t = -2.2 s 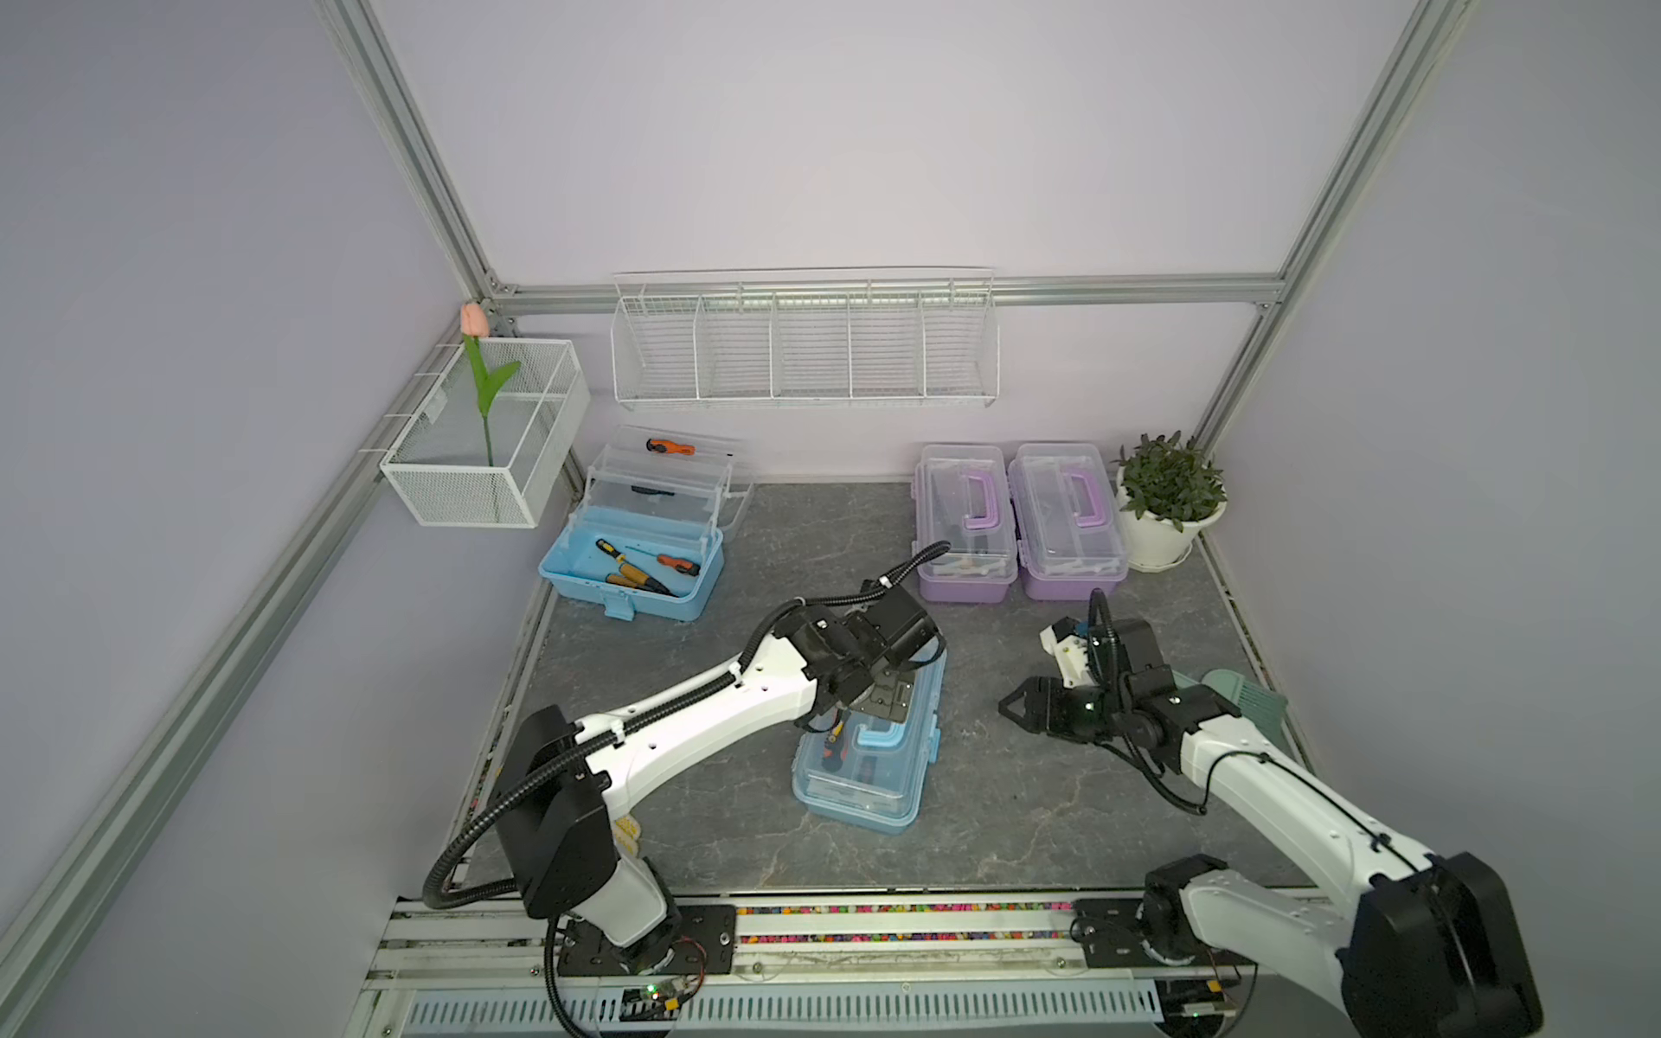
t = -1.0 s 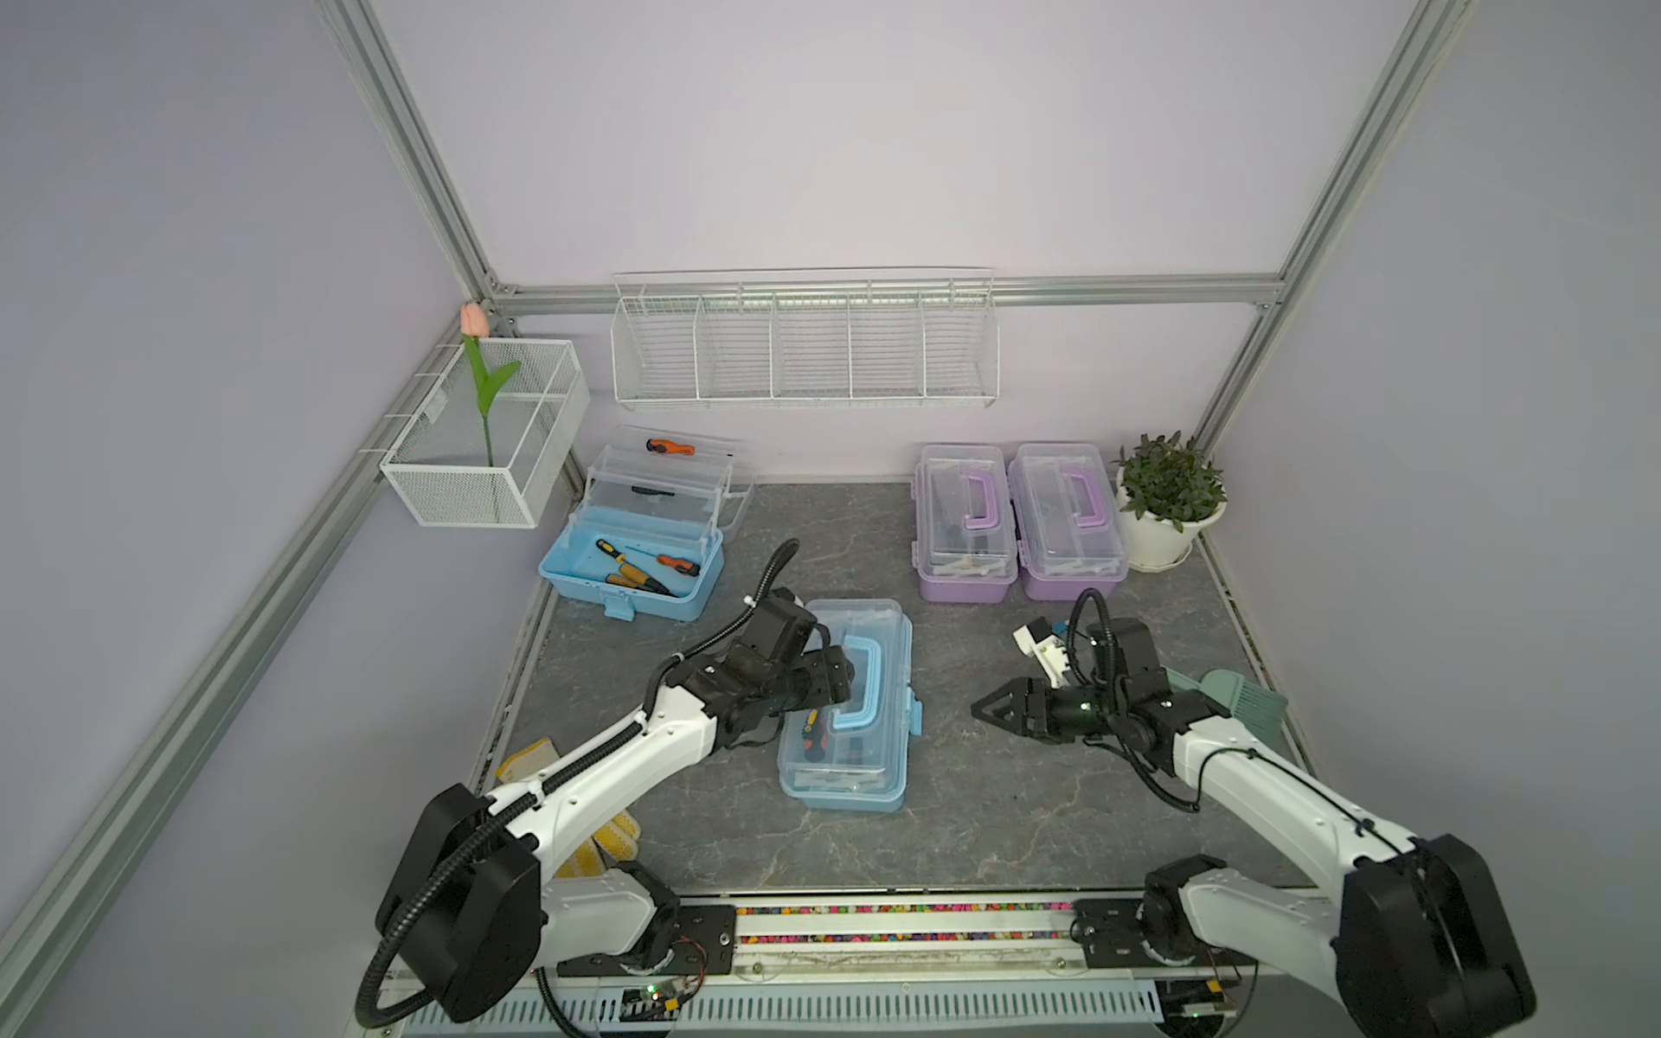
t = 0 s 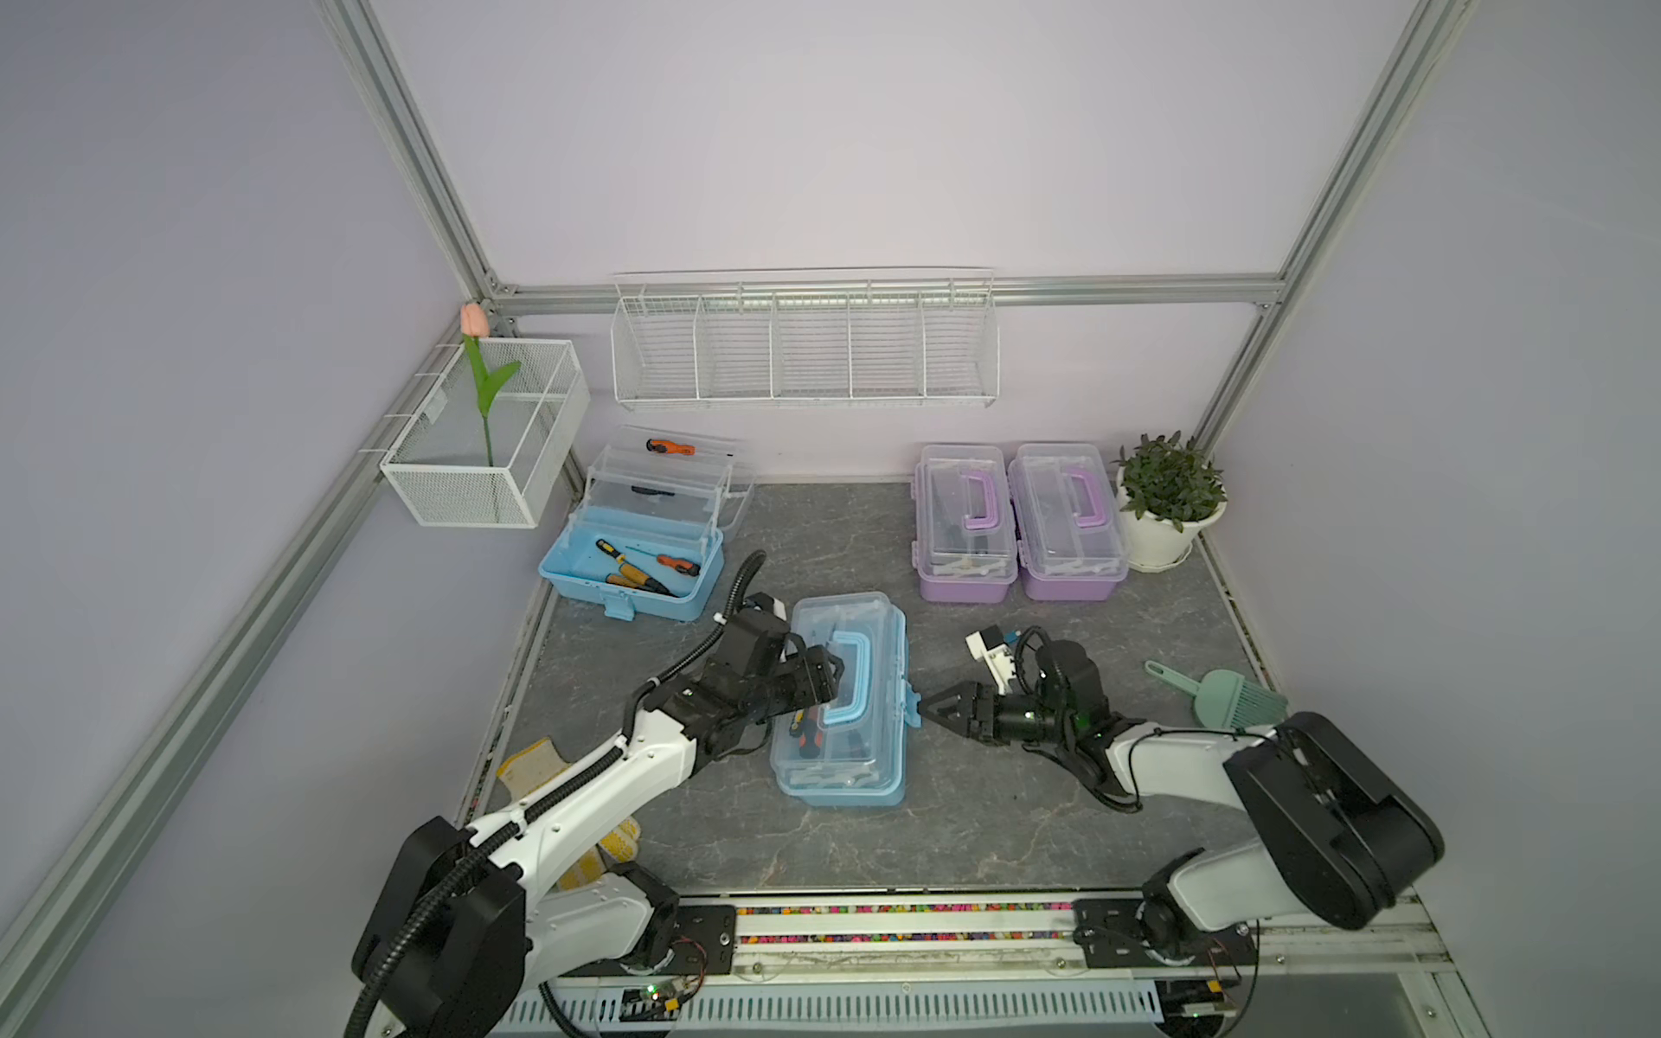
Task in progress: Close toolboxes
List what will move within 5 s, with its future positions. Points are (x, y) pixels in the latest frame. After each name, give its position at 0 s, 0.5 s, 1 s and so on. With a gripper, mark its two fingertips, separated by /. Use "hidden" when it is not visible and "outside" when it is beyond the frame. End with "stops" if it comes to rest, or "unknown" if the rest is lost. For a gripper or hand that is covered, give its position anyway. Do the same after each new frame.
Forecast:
left gripper: (838, 695)/(838, 657) (838, 695)/(838, 657) (838, 695)/(838, 657) (849, 695)/(849, 655) (865, 697)/(865, 656) stops

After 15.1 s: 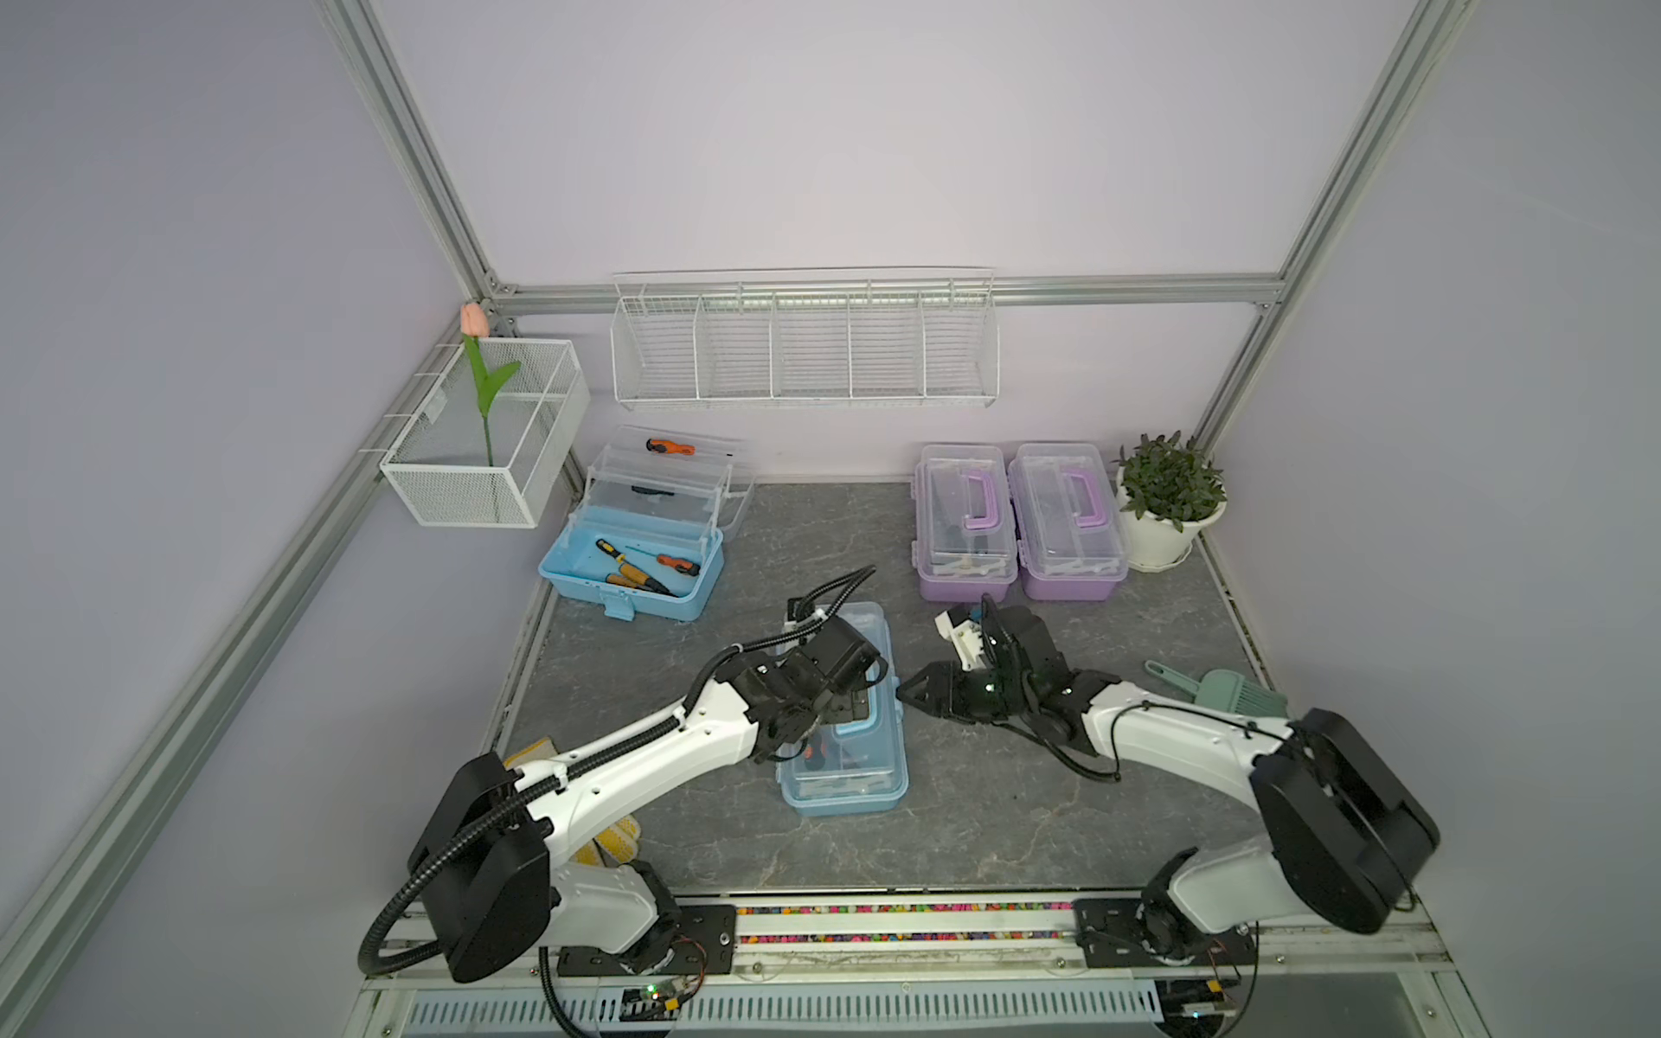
blue toolbox with clear lid: (841, 708) (841, 708) (839, 708) (830, 695) (831, 634) (850, 554) (864, 520) stops
left gripper: (856, 724)/(869, 690) (836, 705)/(840, 664) (786, 734)/(786, 675) (791, 744)/(791, 687) (811, 750)/(810, 693) (815, 749)/(813, 692) (818, 747)/(815, 690) (809, 728)/(805, 673) (765, 643)/(763, 600) (725, 602)/(748, 591) (738, 635)/(766, 627)
right gripper: (895, 688)/(901, 698) (898, 680)/(910, 713) (854, 686)/(865, 726) (846, 654)/(855, 690) (848, 589)/(854, 622) (868, 519)/(870, 549) (887, 490)/(884, 517) (902, 504)/(899, 535) (935, 544)/(948, 580) (980, 668)/(1004, 702) (994, 719)/(1022, 753)

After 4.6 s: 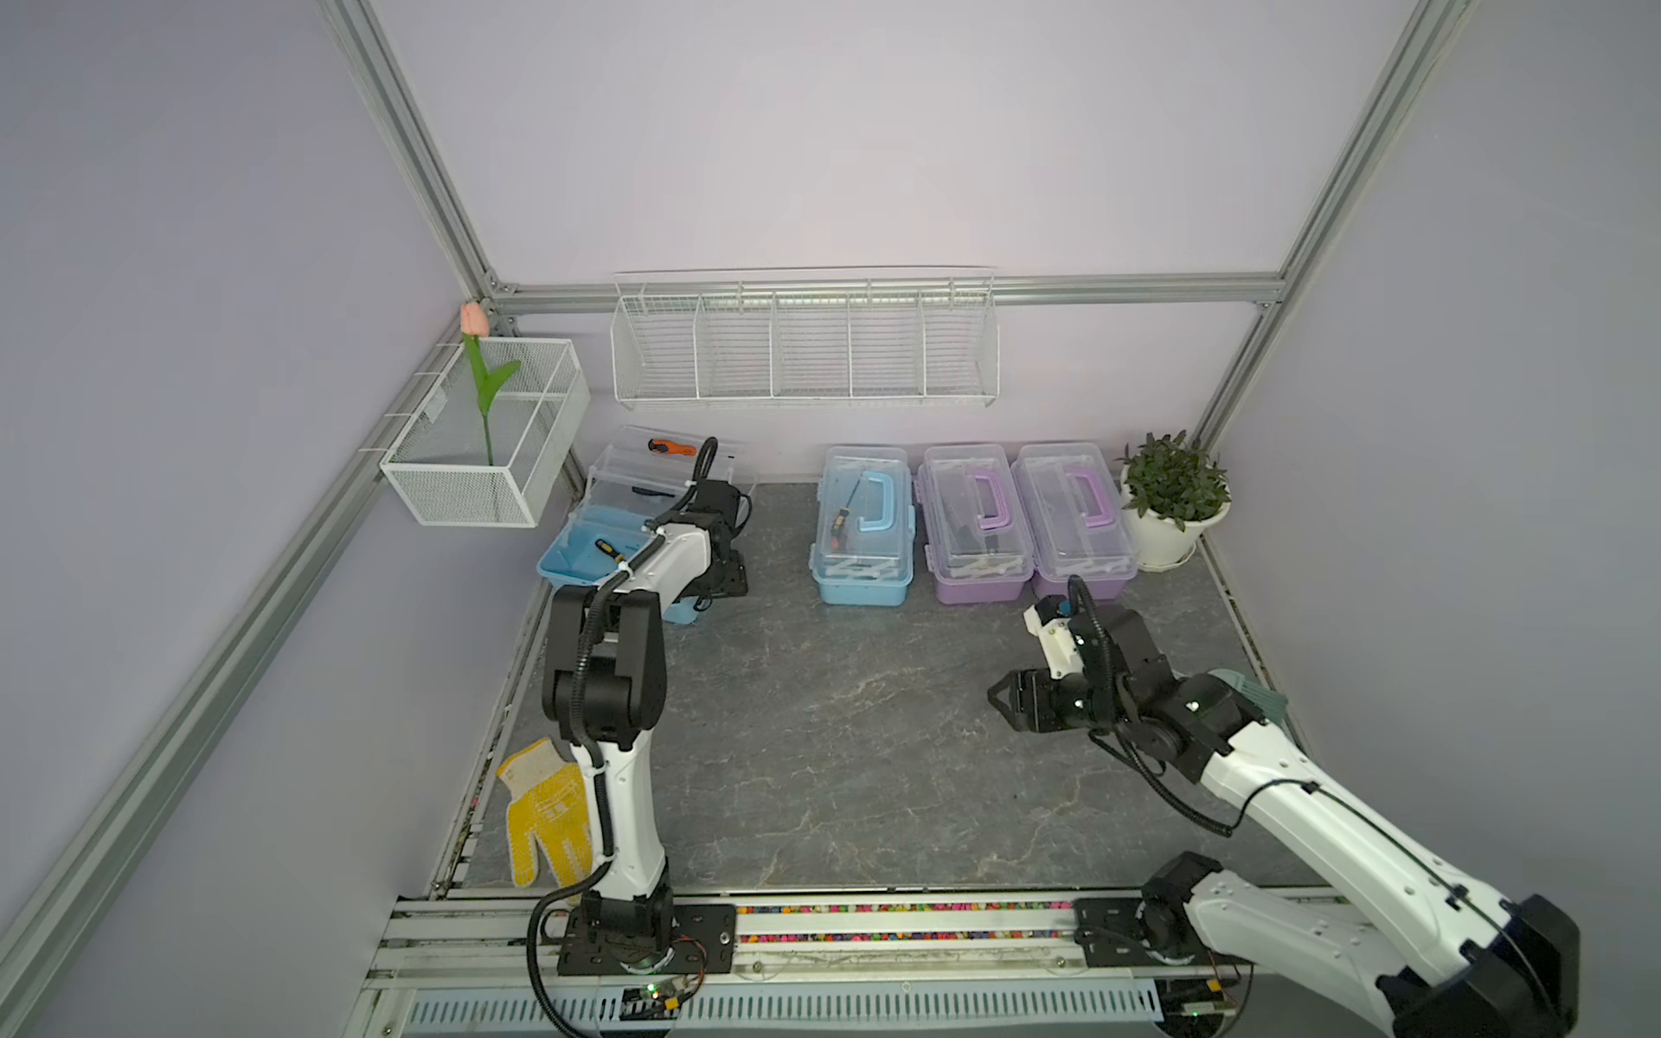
blue toolbox with clear lid: (644, 535) (660, 577) (717, 633) (783, 671) (849, 693) (855, 696) (871, 697) (885, 700) stops
left gripper: (716, 594)/(745, 589) (751, 649)/(780, 642) (842, 685)/(871, 677) (933, 686)/(961, 678) (981, 659)/(1003, 646) (892, 665)/(898, 623) (800, 705)/(796, 653) (763, 728)/(755, 683) (767, 746)/(760, 714) stops
right gripper: (989, 693)/(1015, 727) (995, 723)/(1024, 756) (1003, 724)/(1033, 755) (1009, 720)/(1040, 751) (994, 732)/(1022, 764) (941, 705)/(952, 737) (973, 687)/(978, 722) (985, 683)/(995, 712) (982, 666)/(997, 689) (978, 641)/(991, 666) (975, 637)/(989, 660)

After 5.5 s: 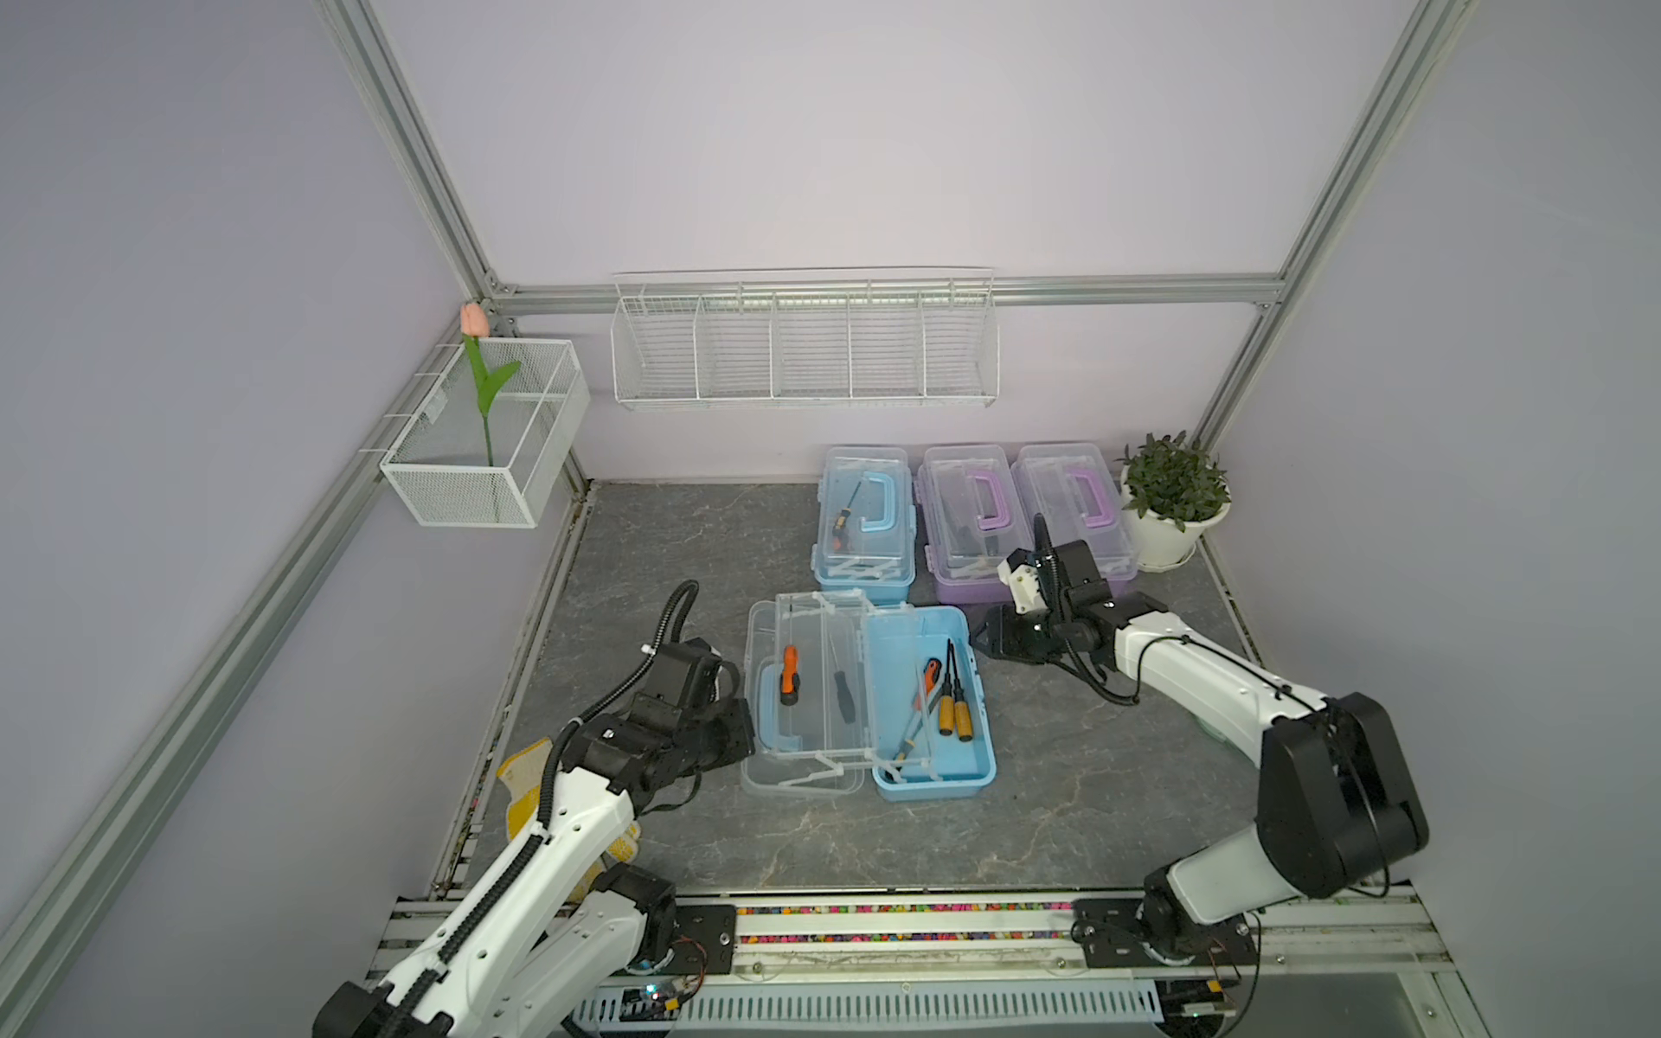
blue toolbox with clear lid: (872, 695) (869, 701) (907, 720) (903, 714) (900, 713) (894, 712) (889, 711) (898, 712) (898, 714) (890, 715) (869, 719)
left gripper: (755, 753)/(747, 708) (769, 731)/(771, 680) (825, 717)/(835, 680) (823, 719)/(833, 682) (829, 719)/(840, 683) (860, 723)/(875, 684) (892, 726)/(909, 685) (900, 732)/(922, 702) (894, 736)/(920, 723) (885, 734)/(907, 718) (867, 732)/(869, 690)
right gripper: (973, 638)/(989, 657) (982, 661)/(996, 680) (999, 680)/(1010, 705) (1015, 692)/(1028, 713) (992, 695)/(1005, 716) (971, 681)/(981, 705) (949, 667)/(957, 693) (971, 654)/(983, 679) (1009, 664)/(1024, 687) (1016, 688)/(1030, 711) (1004, 703)/(1023, 724)

